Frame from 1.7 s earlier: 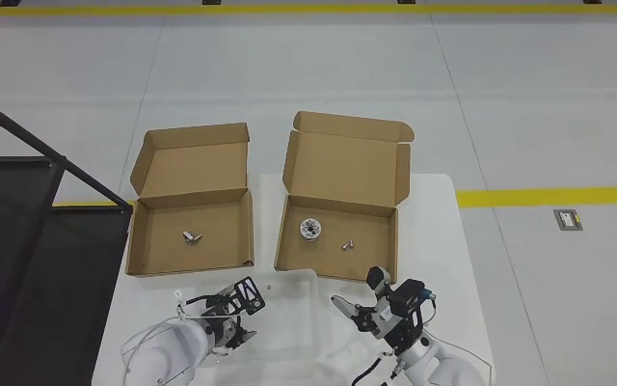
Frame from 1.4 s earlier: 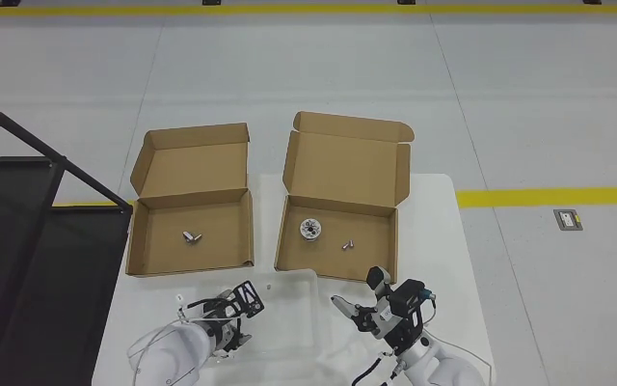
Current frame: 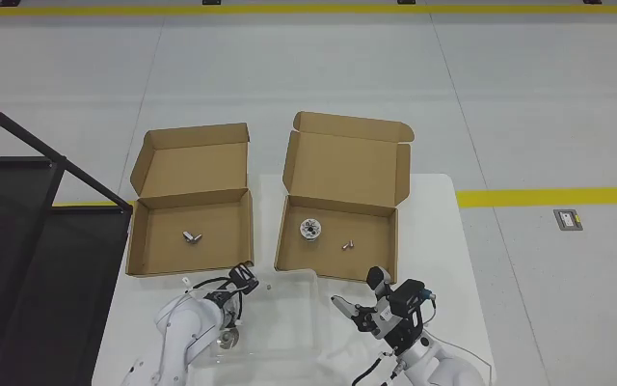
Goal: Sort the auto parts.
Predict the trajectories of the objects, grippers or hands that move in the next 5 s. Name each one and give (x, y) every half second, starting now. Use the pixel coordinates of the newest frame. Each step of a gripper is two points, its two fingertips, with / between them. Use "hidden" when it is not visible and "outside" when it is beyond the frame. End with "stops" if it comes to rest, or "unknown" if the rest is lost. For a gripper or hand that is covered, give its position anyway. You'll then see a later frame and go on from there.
white ring: (228, 309) (230, 310) (243, 315) (229, 304) (205, 252) (207, 231) (215, 229) (221, 227) stops
robot's left gripper: (218, 295)/(239, 322) (225, 300)/(236, 315) (240, 306)/(250, 324) (228, 300)/(237, 323) (197, 243)/(215, 253) (199, 226)/(216, 233) (207, 222)/(230, 232) (208, 223)/(237, 241) (233, 307)/(233, 308) (232, 311)/(241, 345) (226, 297)/(242, 359)

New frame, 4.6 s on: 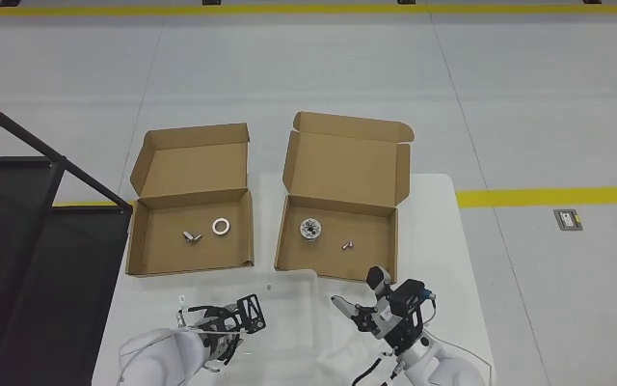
round metal flange: (228, 337) (228, 337) (228, 337) (228, 337) (228, 337) (228, 337) (228, 331) (233, 319) (233, 309) (237, 288) (229, 276)
robot's left gripper: (230, 305)/(242, 349) (226, 297)/(244, 359) (221, 306)/(240, 356) (222, 313)/(238, 355) (223, 323)/(235, 354) (225, 322)/(235, 349) (231, 327)/(234, 334) (235, 316)/(238, 324) (235, 305)/(239, 313) (238, 283)/(242, 291) (228, 270)/(229, 280)

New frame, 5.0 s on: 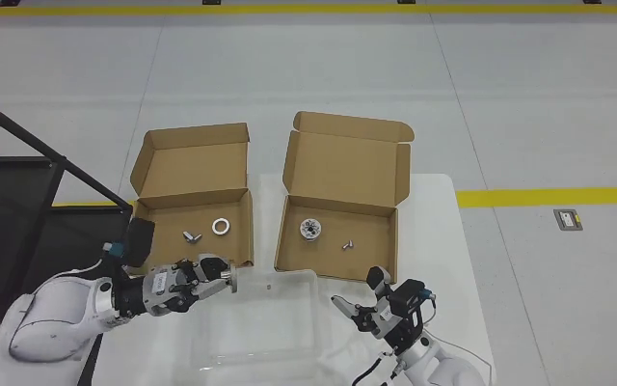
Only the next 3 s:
round metal flange: (229, 276) (205, 235) (193, 227) (177, 226) (167, 227) stops
robot's left gripper: (228, 270)/(229, 280) (204, 231)/(209, 236) (191, 220)/(198, 223) (169, 215)/(176, 216) (162, 222)/(169, 223) (147, 221)/(189, 224) (160, 221)/(203, 234)

